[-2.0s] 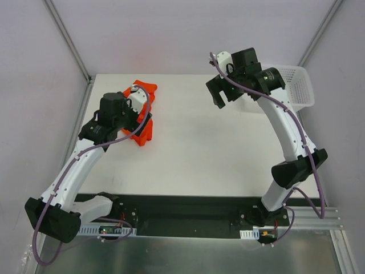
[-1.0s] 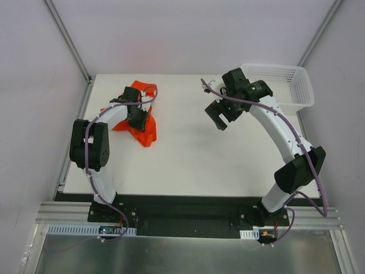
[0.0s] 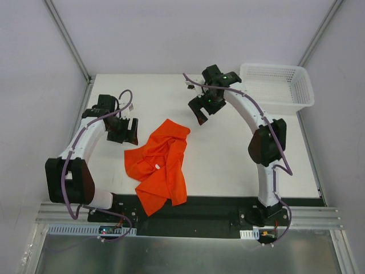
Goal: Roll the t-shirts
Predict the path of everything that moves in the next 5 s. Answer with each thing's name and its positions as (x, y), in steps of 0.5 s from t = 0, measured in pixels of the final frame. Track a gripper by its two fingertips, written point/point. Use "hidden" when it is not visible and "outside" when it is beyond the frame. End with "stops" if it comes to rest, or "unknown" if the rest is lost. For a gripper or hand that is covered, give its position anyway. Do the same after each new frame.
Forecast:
orange t-shirt: (161, 164) (161, 164) (161, 164) (174, 157) (188, 149) (195, 145) (193, 121) (189, 101) (192, 120) (183, 117) (172, 118)
robot's left gripper: (123, 141)/(137, 143) (121, 149)/(133, 148) (129, 146)/(129, 146) (129, 131)/(134, 130) (138, 134)/(147, 133) (149, 141)/(153, 142) (140, 104)/(141, 104) (118, 70)/(119, 70) (131, 91)/(132, 91) (135, 68)/(136, 68) (101, 52)/(102, 53)
robot's right gripper: (201, 124)/(213, 113) (185, 134)/(194, 125) (190, 129)/(190, 128) (209, 93)/(209, 93) (233, 93)/(233, 92) (240, 103)/(240, 103) (249, 82)/(249, 82) (263, 75)/(263, 75) (259, 118)/(259, 118) (247, 98)/(247, 98) (224, 90)/(224, 90)

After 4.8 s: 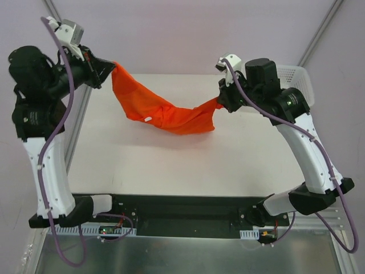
orange t-shirt: (163, 108) (187, 134) (206, 155) (206, 155) (206, 155) (206, 155) (206, 155) (206, 155) (205, 154) (205, 152) (206, 151)
robot's left gripper: (114, 61)/(114, 62) (136, 42)/(136, 42) (170, 92)/(180, 91) (140, 142)/(147, 142) (141, 173)/(147, 176) (146, 175)/(152, 178) (150, 181)/(151, 182) (147, 166)/(147, 167) (144, 165)/(145, 165) (141, 162)/(141, 162) (133, 139)/(134, 140)
robot's right gripper: (218, 100)/(218, 99) (254, 105)/(255, 105) (255, 130)/(268, 133) (227, 112)/(239, 109) (223, 113)/(236, 110) (224, 113)/(237, 109) (220, 109)/(233, 105) (198, 129)/(208, 121) (190, 146)/(196, 135) (201, 141)/(202, 140) (234, 129)/(234, 129)

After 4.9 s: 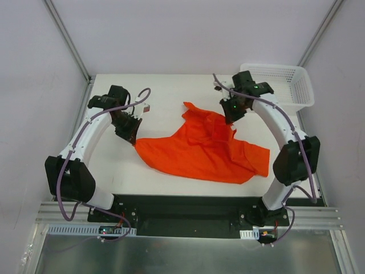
orange t-shirt: (206, 150) (207, 155) (208, 158) (208, 158) (208, 158) (208, 158) (195, 141) (177, 111) (166, 88) (187, 114) (180, 149)
robot's left gripper: (134, 143)/(135, 143) (135, 135)/(135, 135) (131, 153)/(131, 154) (134, 150)/(135, 150) (135, 150)/(135, 150) (134, 150)/(134, 150) (126, 111)/(126, 111) (110, 71)/(110, 71) (73, 66)/(74, 66) (55, 71)/(56, 72) (119, 100)/(119, 101)
robot's right gripper: (226, 123)/(226, 123) (244, 152)/(258, 152) (220, 114)/(228, 110) (218, 113)/(224, 109) (216, 114)/(221, 111) (217, 112)/(218, 112) (225, 92)/(225, 92) (243, 42)/(244, 42) (253, 47)/(253, 47) (306, 45)/(306, 45) (241, 84)/(242, 83)

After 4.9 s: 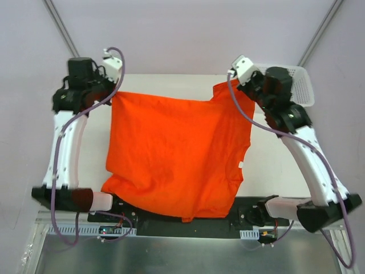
orange t-shirt: (180, 151) (181, 135) (181, 129) (181, 133) (181, 136) (182, 140) (182, 143) (182, 143) (182, 139) (182, 135) (182, 133)
robot's left gripper: (113, 93)/(113, 93) (128, 102)/(129, 102) (125, 90)/(126, 91) (128, 102)/(128, 102) (124, 100)/(125, 101) (125, 114)/(125, 115) (122, 121)/(124, 124) (125, 109)/(126, 110) (128, 119)/(128, 119) (124, 116)/(125, 116) (124, 107)/(126, 108)
robot's right gripper: (247, 78)/(247, 78) (223, 79)/(224, 79) (221, 73)/(221, 73) (225, 93)/(225, 93) (225, 103)/(225, 103) (222, 121)/(223, 121) (222, 135)/(224, 132) (227, 113)/(228, 112) (231, 119)/(231, 118) (230, 111)/(230, 110) (229, 105)/(233, 101)

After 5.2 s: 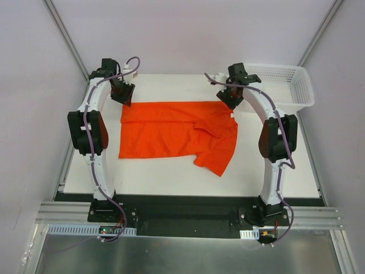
robot's left gripper: (126, 103)/(131, 106) (152, 116)/(158, 117) (156, 121)/(161, 121) (148, 123)/(153, 122) (147, 123)/(153, 122) (147, 123)/(153, 122) (147, 122)/(153, 122) (147, 122)/(153, 122) (138, 115)/(144, 116) (127, 121)/(132, 122) (125, 115)/(131, 117)
robot's right gripper: (230, 108)/(235, 103) (223, 137)/(227, 129) (218, 138)/(221, 129) (217, 139)/(219, 132) (218, 133)/(218, 133) (214, 131)/(214, 131) (211, 129)/(211, 129) (208, 135)/(211, 131) (219, 114)/(221, 112) (227, 107)/(227, 107) (225, 102)/(226, 101)

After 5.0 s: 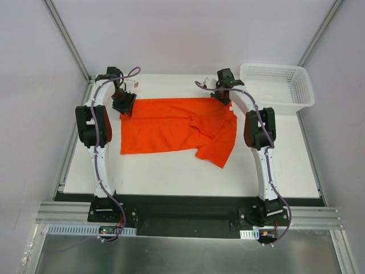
robot's left gripper: (125, 113)/(131, 115) (122, 91)/(134, 96) (123, 121)/(134, 125) (120, 133)/(131, 136) (112, 136)/(125, 138) (111, 148)/(124, 146) (119, 152)/(125, 150) (121, 155)/(125, 154) (122, 152)/(123, 151) (120, 145)/(120, 144) (119, 131)/(120, 131)
robot's right gripper: (225, 103)/(226, 100) (226, 117)/(234, 103) (227, 171)/(225, 160) (224, 168)/(222, 161) (224, 171)/(221, 164) (221, 163)/(221, 163) (216, 153)/(216, 153) (213, 153)/(213, 153) (216, 151)/(216, 151) (227, 141)/(227, 141) (232, 128)/(232, 128)

